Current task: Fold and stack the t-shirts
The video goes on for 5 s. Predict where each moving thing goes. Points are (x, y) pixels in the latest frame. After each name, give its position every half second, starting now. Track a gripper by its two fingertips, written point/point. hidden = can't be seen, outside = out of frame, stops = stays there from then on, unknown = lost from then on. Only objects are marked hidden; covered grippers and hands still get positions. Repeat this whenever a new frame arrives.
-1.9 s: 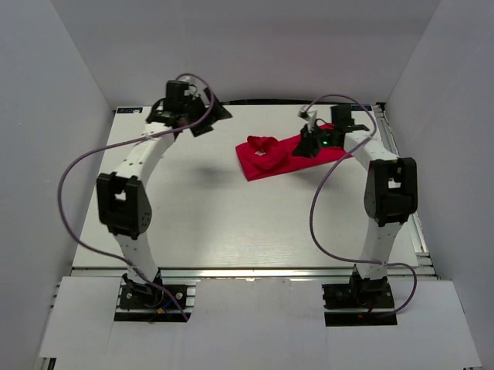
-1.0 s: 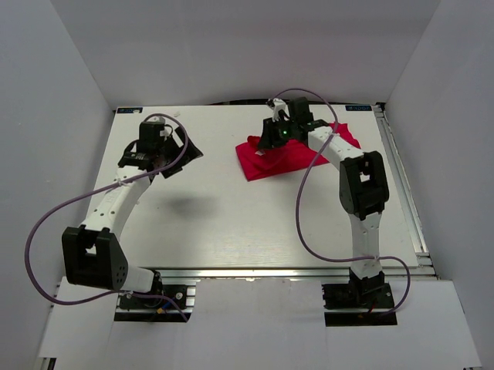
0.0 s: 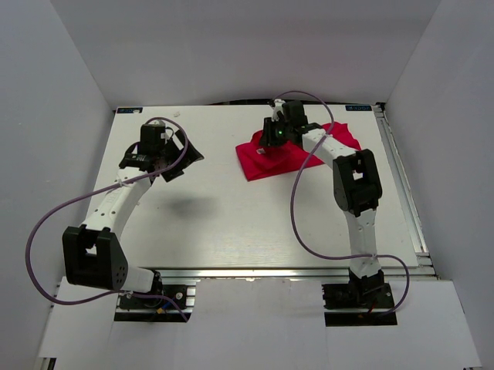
red t-shirt: (293, 151) (293, 151) (293, 151) (293, 151) (294, 151) (300, 149) stops
robot's left gripper: (183, 171)/(202, 157) (185, 172)/(203, 158) (185, 174)/(204, 160) (185, 175)/(204, 161) (186, 175)/(204, 162) (186, 176)/(205, 162) (190, 175)/(208, 161) (192, 174)/(209, 161) (192, 174)/(209, 161) (194, 170)/(209, 156) (193, 175)/(208, 161)
robot's right gripper: (259, 144)/(263, 144) (266, 138)/(270, 137) (265, 137)/(272, 134) (266, 142)/(270, 140) (277, 143)/(277, 143) (285, 137)/(287, 137) (288, 125)/(288, 125) (269, 157)/(269, 157) (284, 158)/(284, 158) (315, 129)/(317, 129) (360, 129)/(376, 128)

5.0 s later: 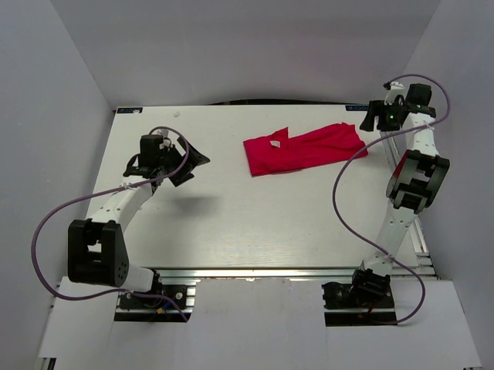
red t-shirt: (303, 150) (303, 150) (303, 150) (303, 150) (302, 150) (297, 151) (288, 151) (279, 152) (272, 152) (266, 154) (265, 154)
robot's right gripper: (360, 128)/(376, 127) (351, 145)/(366, 145) (342, 143)/(356, 142) (339, 143)/(349, 142) (339, 143)/(341, 143) (349, 138)/(349, 138) (322, 125)/(322, 125) (277, 135)/(277, 135) (262, 134)/(262, 134) (251, 143)/(251, 143) (240, 156)/(246, 150)

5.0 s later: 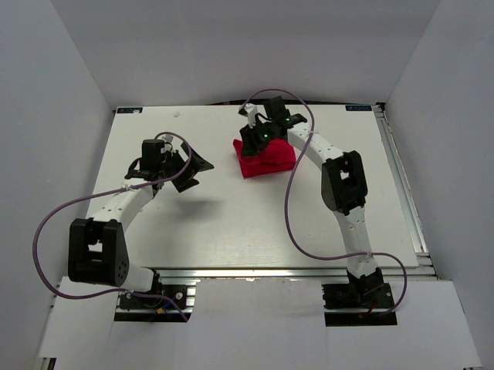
red t-shirt: (266, 154) (264, 154) (264, 154) (263, 154) (260, 154) (259, 154) (256, 156) (253, 156) stops
robot's left gripper: (198, 181)/(212, 167) (198, 182)/(212, 168) (199, 180)/(214, 166) (200, 179)/(214, 165) (200, 179)/(214, 165) (200, 179)/(214, 165) (200, 180)/(214, 165) (200, 178)/(214, 163) (203, 165)/(217, 151) (210, 160)/(223, 146) (212, 161)/(221, 153)
robot's right gripper: (241, 156)/(247, 149) (234, 151)/(239, 145) (265, 135)/(265, 135) (258, 146)/(258, 146) (243, 143)/(243, 143) (242, 143)/(242, 143) (229, 152)/(230, 152) (222, 155)/(223, 155) (221, 165)/(221, 165) (247, 140)/(248, 138) (245, 158)/(246, 156)

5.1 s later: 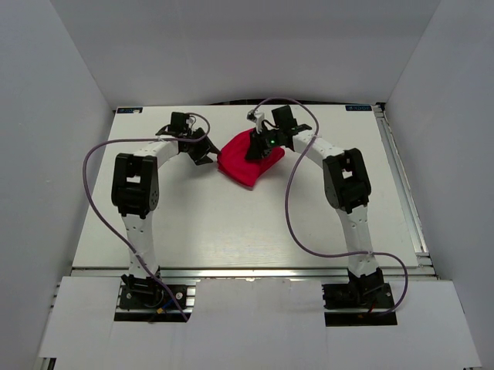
robot's left gripper: (212, 161)/(221, 153) (216, 152)/(219, 150) (218, 152)/(220, 151) (217, 159)/(217, 159) (209, 165)/(209, 165) (196, 156)/(205, 147) (238, 135)/(243, 127) (245, 149)/(251, 141) (244, 147)/(249, 138) (246, 142)/(251, 134) (264, 163)/(270, 155)
robot's right gripper: (245, 158)/(246, 157) (246, 161)/(247, 160) (246, 162)/(248, 161) (247, 161)/(249, 160) (248, 159)/(250, 157) (255, 146)/(257, 145) (255, 143)/(256, 143) (263, 147)/(264, 147) (271, 151)/(271, 151) (268, 134)/(269, 134) (258, 145)/(259, 145)

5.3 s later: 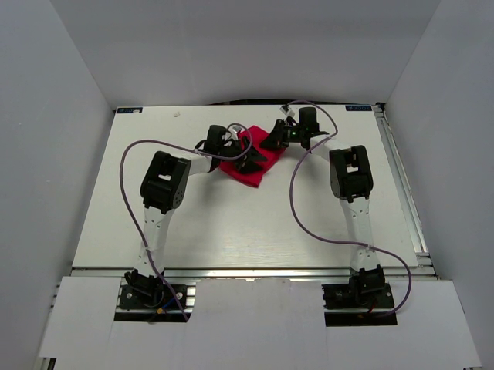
red t-shirt: (251, 156) (248, 157) (243, 159) stops
robot's left gripper: (261, 168)/(267, 160) (258, 174)/(264, 167) (248, 177)/(254, 170) (253, 151)/(258, 144) (244, 132)/(250, 125) (244, 143)/(249, 135) (240, 139)/(245, 131) (227, 118)/(239, 109) (208, 144)/(223, 142) (196, 153)/(213, 153) (194, 157)/(211, 156)
robot's right gripper: (261, 145)/(261, 145) (266, 143)/(266, 143) (273, 145)/(273, 145) (270, 133)/(270, 133) (252, 145)/(252, 145) (250, 167)/(250, 167) (253, 169)/(253, 170) (276, 128)/(277, 126) (286, 152)/(298, 137) (300, 155)/(316, 137) (306, 152)/(327, 139)

